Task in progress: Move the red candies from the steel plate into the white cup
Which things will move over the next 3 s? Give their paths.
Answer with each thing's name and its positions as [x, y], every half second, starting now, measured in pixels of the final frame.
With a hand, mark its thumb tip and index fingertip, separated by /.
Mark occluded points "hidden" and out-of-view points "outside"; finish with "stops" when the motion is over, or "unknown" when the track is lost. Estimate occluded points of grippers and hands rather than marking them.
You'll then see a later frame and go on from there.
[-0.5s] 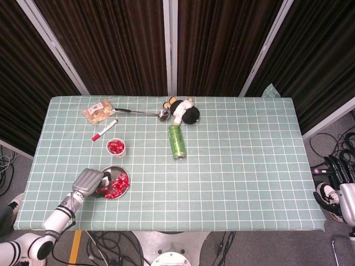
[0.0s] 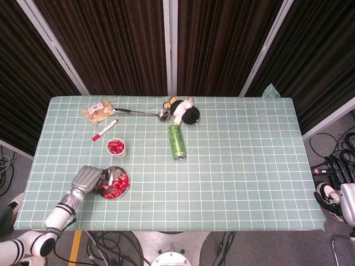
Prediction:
red wrapped candy: [103, 187] [104, 186] [104, 175] [108, 154] [110, 147] stops
left robot hand: [104, 191]/[107, 180] [105, 189]/[108, 181] [106, 179]/[107, 172] [109, 158]/[110, 151] [112, 151]/[114, 144] [108, 151]/[113, 139] [67, 161]/[67, 144]

